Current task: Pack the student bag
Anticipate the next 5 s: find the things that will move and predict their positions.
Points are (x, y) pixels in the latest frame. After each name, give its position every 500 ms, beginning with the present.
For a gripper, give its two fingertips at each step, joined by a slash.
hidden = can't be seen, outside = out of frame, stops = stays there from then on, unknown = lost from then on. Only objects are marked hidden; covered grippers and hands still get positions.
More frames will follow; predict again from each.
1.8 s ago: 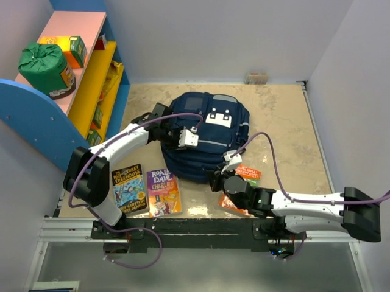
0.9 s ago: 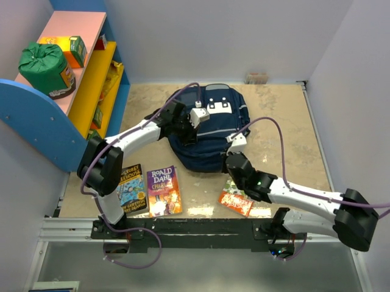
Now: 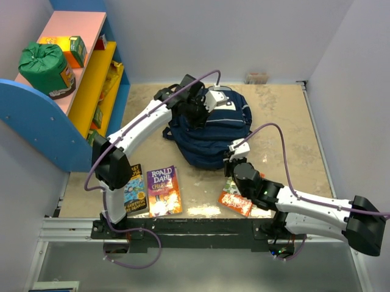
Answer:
navy blue backpack: (210, 126) (211, 127) (212, 127) (207, 126) (202, 126) (198, 125) (201, 120) (211, 124) (236, 123) (224, 119) (221, 119)
left gripper: (198, 128)/(202, 126) (199, 129)/(202, 127) (199, 134)/(203, 132) (195, 133)/(200, 131) (192, 132)/(198, 130) (190, 134)/(197, 132) (195, 150)/(201, 148) (191, 161)/(197, 157) (190, 145)/(195, 141) (191, 158)/(200, 152) (194, 159)/(203, 155)
right gripper: (224, 158)/(226, 156) (217, 162)/(219, 160) (204, 165)/(206, 164) (209, 157)/(211, 155) (215, 149)/(217, 147) (221, 140)/(222, 138) (224, 132)/(226, 129) (221, 143)/(222, 140) (221, 147)/(223, 144) (208, 141)/(210, 138) (204, 142)/(206, 139)

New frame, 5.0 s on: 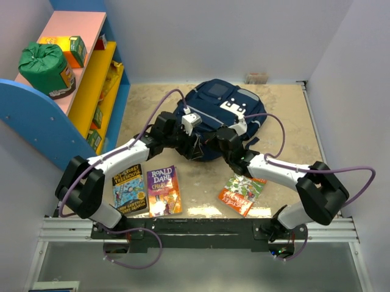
left gripper: (194, 159)/(203, 155) (194, 157)/(203, 152) (192, 153)/(201, 149) (190, 151)/(198, 146) (188, 150)/(195, 146) (193, 158)/(201, 155) (194, 156)/(201, 153) (193, 154)/(200, 151) (192, 153)/(199, 150) (188, 152)/(194, 148) (186, 152)/(193, 148)
right gripper: (204, 142)/(206, 139) (203, 145)/(205, 142) (201, 145)/(203, 142) (200, 143)/(202, 141) (199, 143)/(200, 140) (197, 139)/(199, 136) (197, 139)/(199, 137) (197, 139)/(199, 137) (196, 141)/(198, 138) (194, 142)/(196, 139) (193, 143)/(194, 141)

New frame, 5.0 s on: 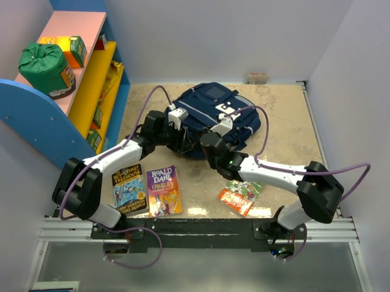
navy blue backpack: (214, 120) (213, 121) (213, 122) (213, 123) (214, 125) (217, 124) (216, 118) (211, 120) (202, 121) (197, 120) (200, 120)
left gripper: (186, 152)/(193, 148) (179, 150)/(185, 144) (178, 150)/(183, 144) (172, 146)/(176, 142) (170, 142)/(173, 139) (162, 140)/(166, 137) (146, 137)/(152, 133) (166, 144)/(177, 137) (166, 145)/(177, 134) (171, 141)/(182, 131) (173, 136)/(184, 125)
right gripper: (193, 143)/(194, 141) (189, 145)/(191, 143) (188, 145)/(190, 143) (191, 145)/(193, 142) (203, 142)/(205, 139) (212, 137)/(214, 134) (213, 128)/(215, 125) (207, 127)/(209, 124) (199, 125)/(201, 122) (194, 124)/(195, 121) (194, 124)/(195, 121)

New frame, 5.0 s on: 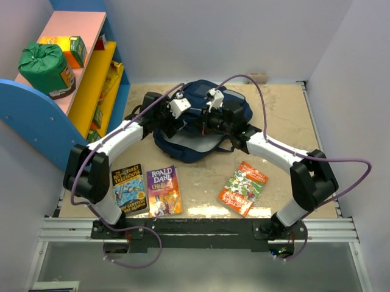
navy blue backpack: (200, 120) (199, 122) (196, 119) (186, 116) (184, 115) (184, 115) (184, 115) (184, 115) (184, 117) (187, 122) (188, 123)
purple Roald Dahl book: (164, 192) (164, 192) (164, 192) (164, 192) (164, 192) (164, 192) (167, 189) (189, 156) (203, 157) (199, 148) (196, 141)
left gripper: (173, 135)/(184, 125) (171, 132)/(177, 127) (170, 127)/(174, 123) (166, 126)/(170, 122) (165, 126)/(169, 122) (165, 125)/(169, 122) (165, 125)/(169, 122) (165, 126)/(169, 122) (166, 128)/(169, 125) (166, 134)/(170, 130) (168, 136)/(171, 132)
right gripper: (194, 124)/(195, 121) (194, 124)/(195, 121) (191, 123)/(192, 114) (189, 149)/(198, 151) (179, 186)/(183, 175) (175, 193)/(176, 181) (178, 185)/(179, 183) (201, 155)/(203, 153) (212, 152)/(214, 151) (210, 140)/(212, 137) (210, 135)/(215, 126)

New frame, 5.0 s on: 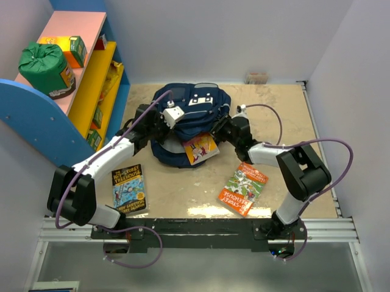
navy blue backpack: (188, 123) (189, 123) (189, 123) (189, 123) (186, 121) (179, 117) (177, 121) (178, 125) (178, 125) (177, 124) (175, 122)
purple Roald Dahl book: (196, 141) (198, 142) (199, 143) (199, 139) (192, 130) (183, 124) (184, 128) (186, 132) (186, 132) (184, 130) (179, 125)
right gripper: (210, 134)/(214, 126) (210, 142)/(219, 126) (207, 155)/(217, 145) (203, 152)/(208, 148) (195, 144)/(198, 141) (188, 134)/(192, 129) (192, 137)/(196, 126) (194, 141)/(198, 131) (194, 144)/(198, 136) (192, 145)/(198, 141) (186, 145)/(195, 148)

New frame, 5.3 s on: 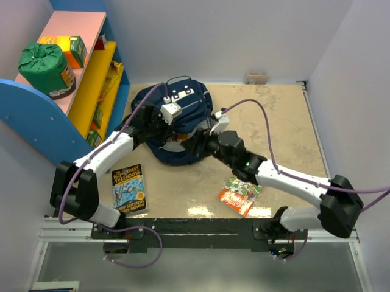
left gripper: (167, 136)/(171, 133) (164, 134)/(168, 130) (161, 131)/(165, 128) stops
right gripper: (182, 144)/(193, 152) (155, 177)/(161, 172) (131, 208)/(131, 190) (145, 197)/(142, 181) (147, 190)/(142, 170) (138, 187)/(134, 171) (135, 184)/(131, 167) (140, 187)/(136, 170) (147, 193)/(142, 176) (140, 196)/(134, 178) (135, 198)/(129, 179)

